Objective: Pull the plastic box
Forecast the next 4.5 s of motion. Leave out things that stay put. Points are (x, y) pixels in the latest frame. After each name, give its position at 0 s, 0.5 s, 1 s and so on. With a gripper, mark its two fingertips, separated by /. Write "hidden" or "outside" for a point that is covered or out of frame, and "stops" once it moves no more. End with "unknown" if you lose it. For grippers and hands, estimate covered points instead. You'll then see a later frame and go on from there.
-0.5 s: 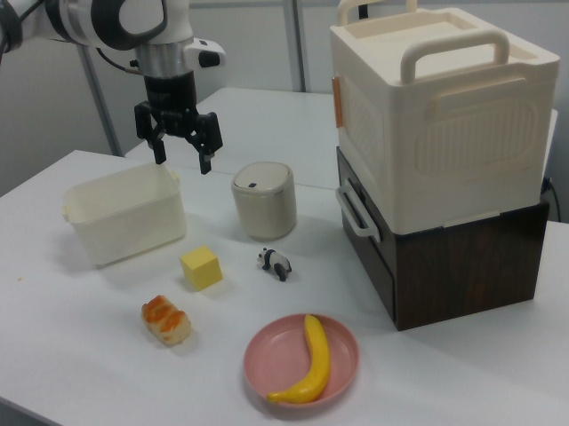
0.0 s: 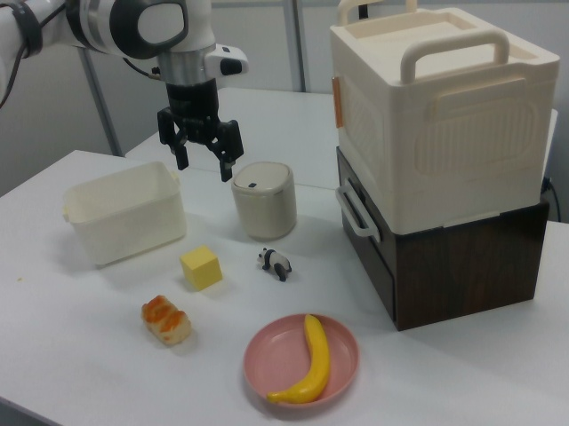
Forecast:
gripper: (227, 179)/(187, 169) (221, 182)/(181, 172) (203, 202)/(164, 195) (193, 227)/(154, 225) (164, 178)/(123, 183) (153, 185)/(116, 196) (155, 201)/(117, 213) (173, 204)/(133, 216) (186, 178)/(140, 180) (231, 182)/(186, 176)

